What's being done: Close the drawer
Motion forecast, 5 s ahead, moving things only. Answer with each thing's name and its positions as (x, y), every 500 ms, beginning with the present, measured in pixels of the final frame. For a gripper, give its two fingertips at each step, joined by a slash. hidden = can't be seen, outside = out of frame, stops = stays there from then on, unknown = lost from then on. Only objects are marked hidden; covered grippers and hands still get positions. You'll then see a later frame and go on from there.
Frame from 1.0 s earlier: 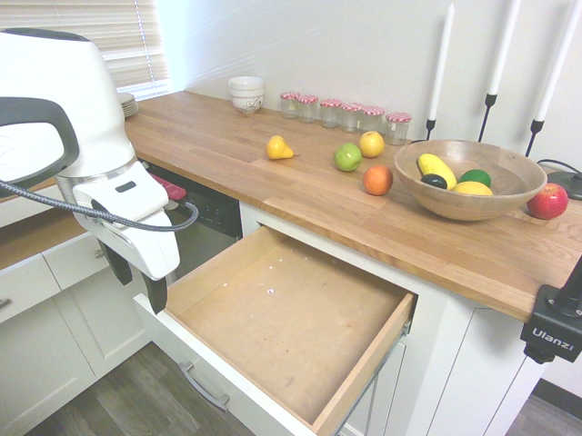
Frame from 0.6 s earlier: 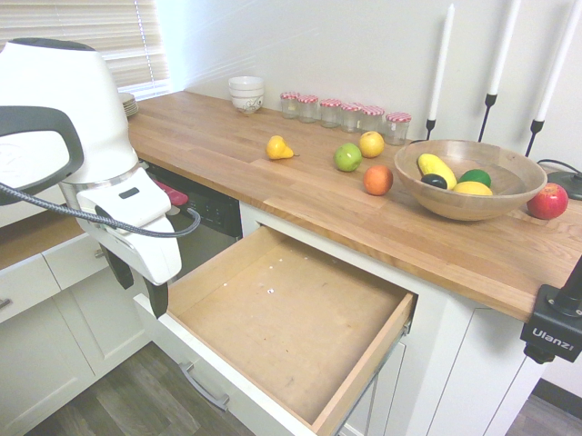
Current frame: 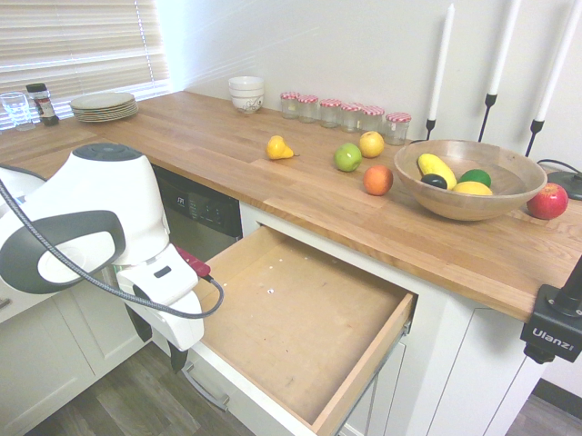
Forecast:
white wooden drawer with metal handle: (276, 325) (276, 325) (276, 325) (276, 325) (276, 325) (276, 325) (278, 324) (281, 322) (293, 312) (306, 302) (314, 294)
gripper: (180, 366)/(151, 340) (192, 408)/(163, 380) (200, 424)/(171, 397) (208, 419)/(177, 396) (210, 419)/(179, 396) (208, 417)/(182, 398) (200, 409)/(193, 403) (207, 397)/(206, 397) (230, 374)/(230, 374) (254, 341)/(254, 341) (275, 323)/(275, 323)

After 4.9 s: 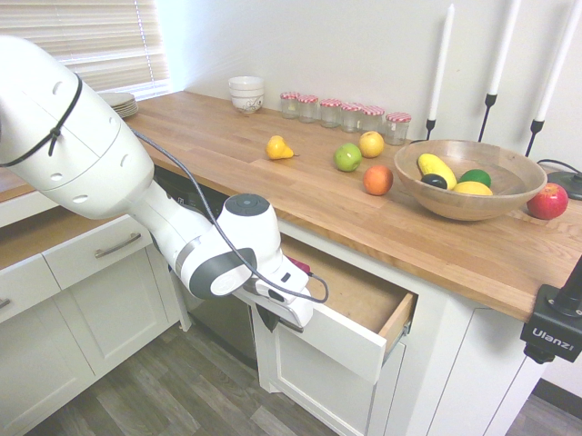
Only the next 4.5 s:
white wooden drawer with metal handle: (313, 295) (318, 290) (323, 285) (328, 280) stops
gripper: (272, 328)/(272, 328) (285, 316)/(285, 316) (297, 307)/(297, 307) (307, 299)/(307, 299) (314, 299)/(314, 299) (303, 296)/(303, 296) (273, 315)/(273, 315) (223, 338)/(223, 338) (196, 355)/(196, 355) (203, 364)/(198, 360)

